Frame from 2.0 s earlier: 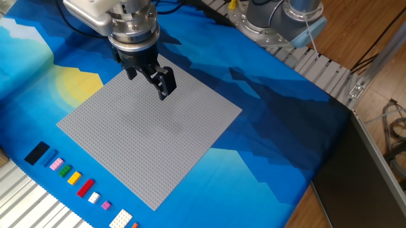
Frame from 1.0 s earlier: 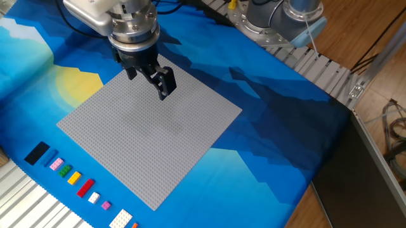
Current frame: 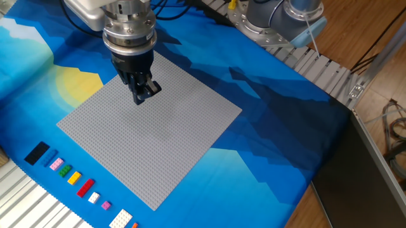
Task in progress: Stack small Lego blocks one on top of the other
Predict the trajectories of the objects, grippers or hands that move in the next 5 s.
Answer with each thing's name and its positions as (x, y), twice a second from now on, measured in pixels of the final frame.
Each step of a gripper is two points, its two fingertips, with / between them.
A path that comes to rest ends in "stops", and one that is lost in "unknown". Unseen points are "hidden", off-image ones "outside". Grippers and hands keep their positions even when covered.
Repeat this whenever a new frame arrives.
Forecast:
gripper: (140, 100)/(140, 100) (139, 101)/(139, 101) (139, 101)/(139, 101) (139, 101)/(139, 100) (140, 101)/(140, 101) (141, 102)/(141, 102) (141, 102)/(141, 102) (145, 102)/(144, 102) (142, 104)/(142, 104) (136, 104)/(136, 104) (114, 116)/(114, 115)

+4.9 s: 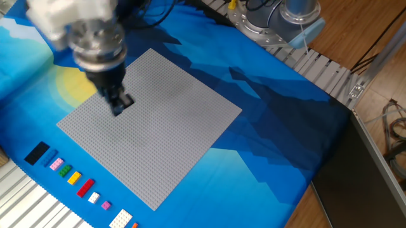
gripper: (117, 113)/(117, 112) (114, 124)/(114, 124) (112, 128)/(112, 128) (94, 132)/(94, 132) (75, 140)/(75, 139) (71, 146)/(71, 145) (53, 144)/(53, 144) (24, 144)/(23, 143) (18, 145)/(16, 144) (17, 149)/(16, 149) (23, 151)/(23, 151)

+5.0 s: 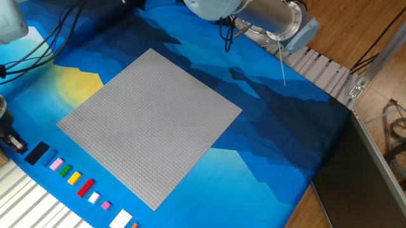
gripper: (23, 151)/(22, 151) (27, 150)/(26, 149) (29, 154)/(21, 148) (33, 154)/(21, 146) (35, 153)/(23, 146) (38, 153)/(25, 145) (42, 153)/(29, 145) (44, 154)/(31, 146) (44, 155)/(30, 147) stops

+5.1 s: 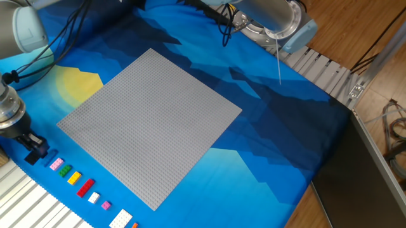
gripper: (44, 156)/(31, 149) (43, 153)/(29, 145) (40, 146)/(25, 138) (39, 147)/(25, 140) (44, 149)/(29, 140) (49, 145)/(34, 136) (48, 150)/(34, 141) (46, 154)/(32, 145) stops

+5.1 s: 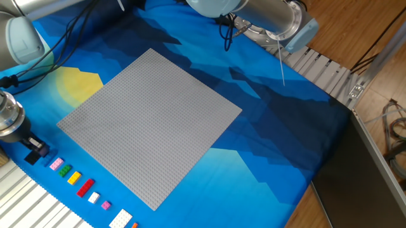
black Lego plate: (37, 153) (37, 153) (37, 153) (37, 153) (37, 153) (37, 153) (36, 153) (34, 152) (34, 152) (36, 148) (39, 143)

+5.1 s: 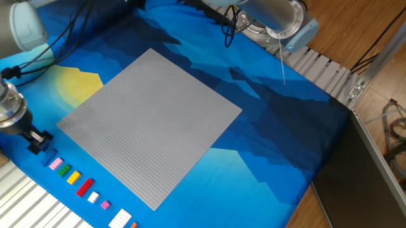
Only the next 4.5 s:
black Lego plate: (40, 142) (49, 141) (56, 143) (54, 148) (49, 154) (47, 155) (45, 156) (43, 155) (53, 148) (73, 141)
gripper: (44, 148)/(35, 142) (53, 147)/(45, 141) (61, 149)/(53, 143) (56, 156)/(48, 150) (52, 158)/(45, 153) (49, 161)/(43, 155) (49, 162)/(42, 156) (45, 162)/(37, 157) (56, 153)/(48, 148) (81, 146)/(74, 140)

